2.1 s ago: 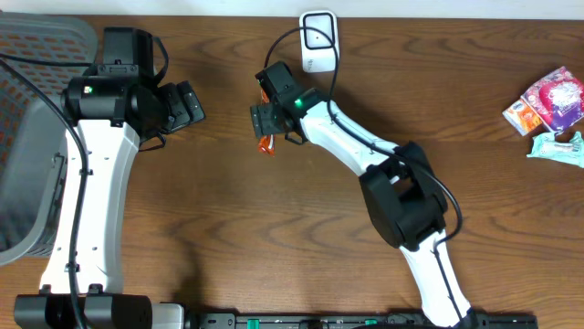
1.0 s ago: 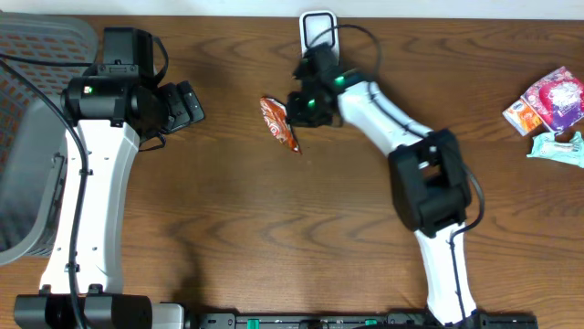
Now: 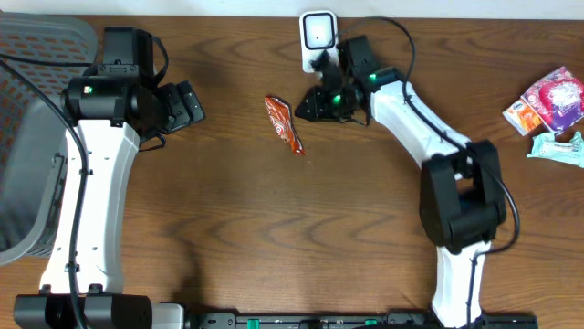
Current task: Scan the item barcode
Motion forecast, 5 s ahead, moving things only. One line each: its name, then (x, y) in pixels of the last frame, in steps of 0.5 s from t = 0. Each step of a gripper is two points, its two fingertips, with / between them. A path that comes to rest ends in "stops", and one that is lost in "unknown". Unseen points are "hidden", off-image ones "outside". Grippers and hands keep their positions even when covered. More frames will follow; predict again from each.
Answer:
red candy bar: (284, 124) hidden hidden hidden (285, 126) (288, 130) (288, 130) (286, 130) (301, 97) (321, 42) (316, 33)
robot's right gripper: (295, 112)/(304, 113) (254, 124)/(285, 111) (260, 118)/(296, 103) (273, 122)/(285, 116) (282, 123)/(282, 122) (275, 132)/(296, 122) (276, 131)/(294, 120) (285, 126)/(285, 126) (276, 96)/(276, 96) (325, 23)/(325, 23) (310, 27)/(310, 27)

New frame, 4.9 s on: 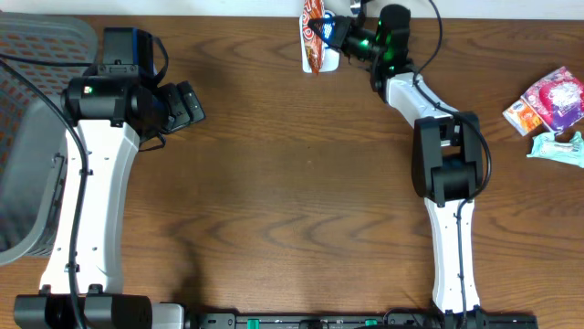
red candy bar: (313, 33) (329, 32) (418, 60) (516, 95) (523, 112) (508, 125) (493, 137) (502, 138) (506, 137) (506, 135) (509, 133)
robot's right gripper: (310, 24)/(310, 24) (328, 21)/(328, 21) outside (532, 74)/(532, 74) (547, 89)/(569, 101) (524, 105)/(524, 105) (478, 135)/(478, 135) (484, 139)/(484, 139) (487, 142)/(488, 142) (507, 154)/(508, 154) (493, 148)/(496, 151)

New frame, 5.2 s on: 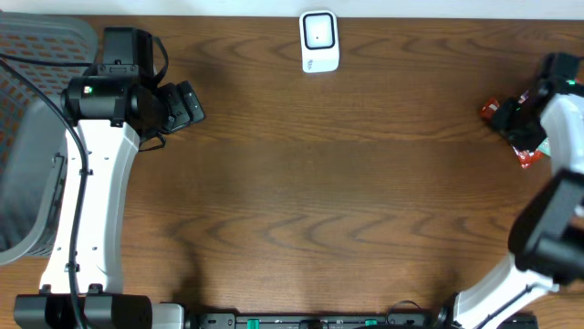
robot's right gripper: (496, 125)/(511, 139) (460, 103)/(503, 128) (420, 149)/(465, 162) (434, 161)/(481, 177) (464, 120)/(512, 140) (444, 178)/(492, 197) (440, 223)/(489, 240) (441, 222)/(490, 240) (450, 217)/(499, 237) (455, 224)/(505, 244) (448, 204)/(503, 213)

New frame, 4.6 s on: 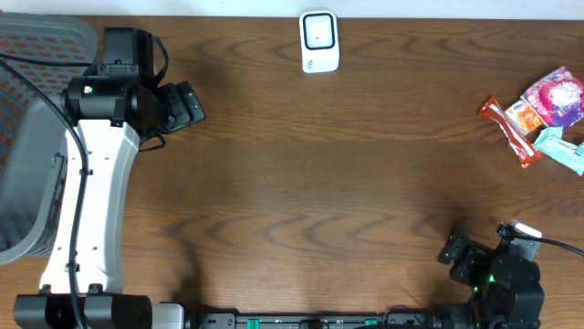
robot's right gripper: (457, 224)/(507, 244) (445, 201)/(500, 207) (422, 193)/(474, 190) (412, 191)/(460, 187) (411, 189)/(459, 184) (414, 188)/(462, 184) (417, 187)/(466, 185) (422, 186)/(471, 186) stops

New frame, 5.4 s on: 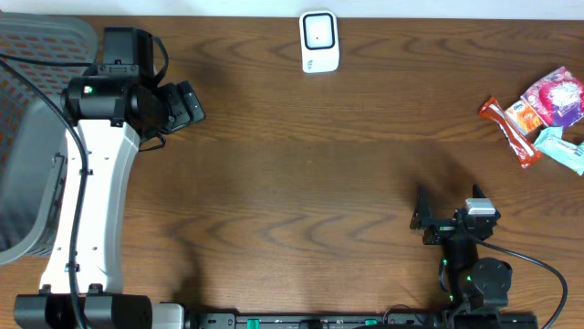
robot's left gripper: (147, 129)/(194, 110) (147, 129)/(194, 110) (147, 129)/(194, 110) (137, 126)/(185, 108) (146, 142)/(193, 124) (152, 166)/(198, 150) (165, 178)/(211, 173) (170, 204)/(214, 202) (164, 202)/(210, 203) (164, 187)/(211, 191) (160, 179)/(208, 184)

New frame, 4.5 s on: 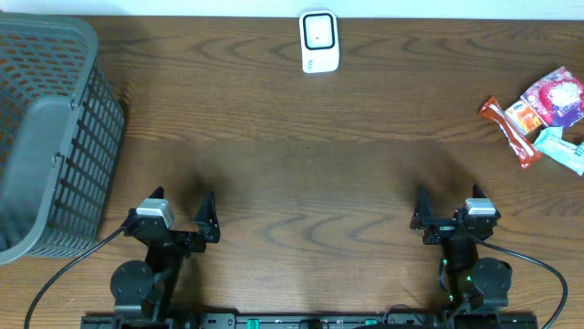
robot's left gripper: (164, 187)/(211, 191) (160, 179)/(208, 184) (160, 175)/(208, 181) (157, 171)/(207, 179) (167, 185)/(213, 188) (165, 184)/(212, 189) (164, 184)/(211, 189) (163, 184)/(211, 188) (163, 184)/(211, 189) (163, 184)/(211, 189) (157, 186)/(205, 187)

